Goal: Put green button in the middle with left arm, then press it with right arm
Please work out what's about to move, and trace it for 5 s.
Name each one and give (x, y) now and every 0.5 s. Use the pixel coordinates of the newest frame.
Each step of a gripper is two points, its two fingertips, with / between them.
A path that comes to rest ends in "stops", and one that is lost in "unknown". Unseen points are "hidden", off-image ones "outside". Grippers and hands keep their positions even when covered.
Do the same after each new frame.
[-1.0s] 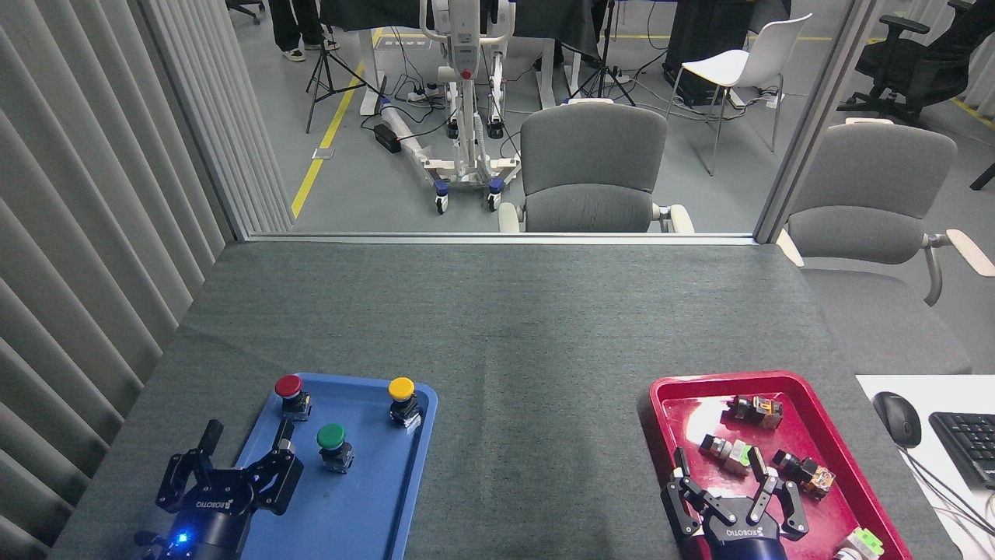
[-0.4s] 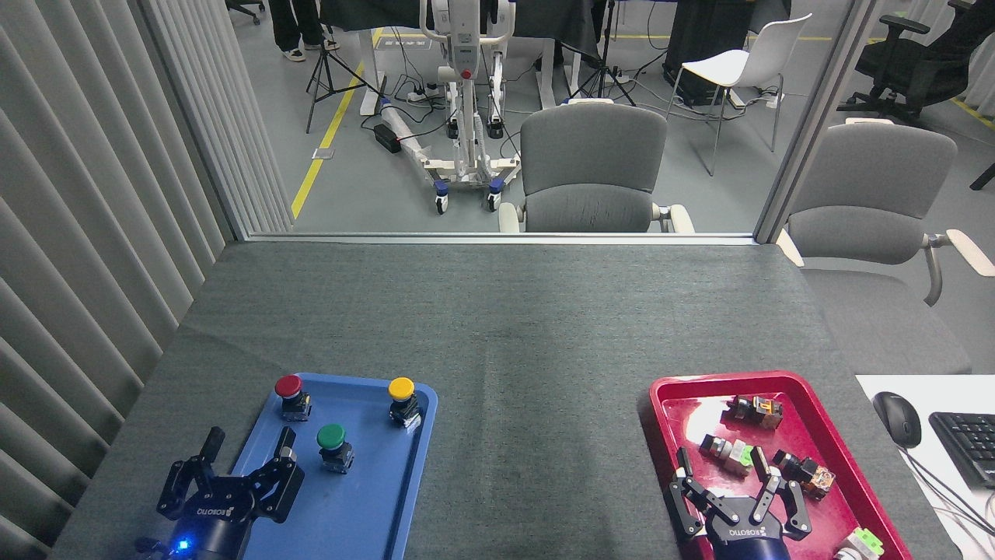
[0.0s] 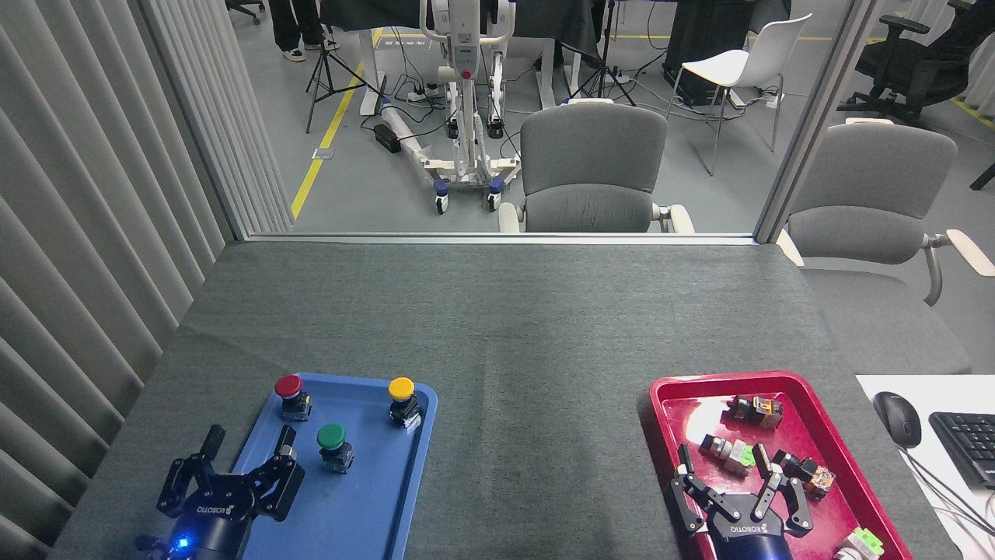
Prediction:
green push button: (334, 448) (334, 448) (334, 448) (334, 448) (334, 448) (334, 448) (330, 447) (449, 438) (513, 463) (543, 477) (544, 478)
robot's left gripper: (222, 423)/(287, 423) (222, 418)/(287, 419) (254, 430)/(317, 434) (280, 464)/(340, 465) (303, 452)/(361, 455) (305, 443)/(352, 444) (336, 438)/(340, 438) (455, 424)/(460, 426) (543, 456)/(549, 459) (527, 458)/(575, 494) (535, 441)/(585, 477)
robot's right gripper: (753, 444)/(684, 445) (756, 441)/(686, 442) (755, 439)/(686, 438) (756, 435)/(687, 433) (752, 438)/(683, 434) (752, 434)/(683, 431) (754, 438)/(685, 434) (741, 437)/(674, 434) (750, 427)/(682, 424) (721, 428)/(655, 428) (682, 430)/(618, 434)

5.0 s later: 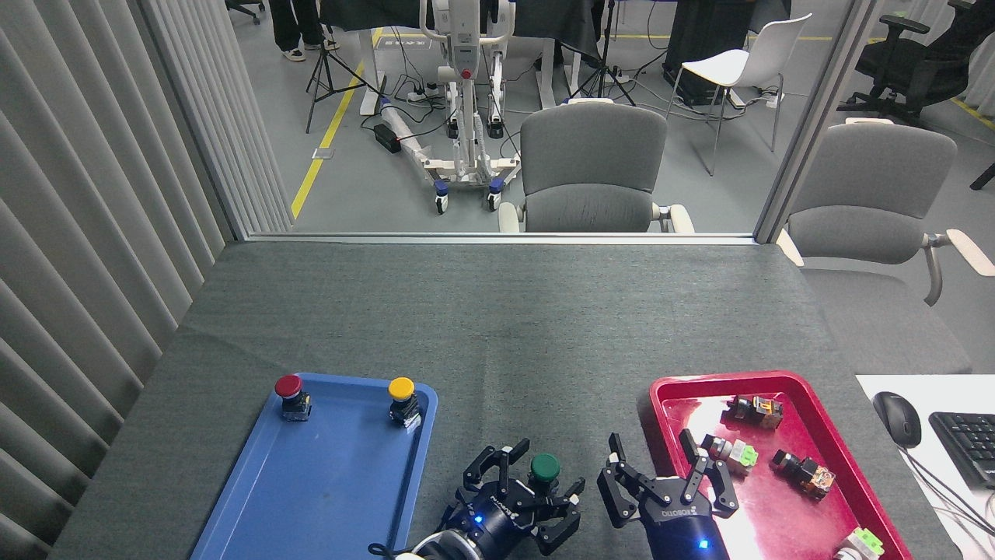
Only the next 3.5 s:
robot's left gripper: (531, 438)/(582, 473) (312, 441)/(372, 452) (232, 454)/(298, 457) (231, 453)/(297, 456) (232, 449)/(298, 452) (232, 448)/(298, 451) (222, 446)/(289, 446) (208, 448)/(277, 445)
robot's right gripper: (678, 431)/(614, 435) (588, 430)/(574, 433) (537, 444)/(537, 444) (538, 457)/(537, 457) (558, 437)/(540, 441) (628, 422)/(570, 428) (724, 459)/(656, 458) (749, 459)/(680, 458)

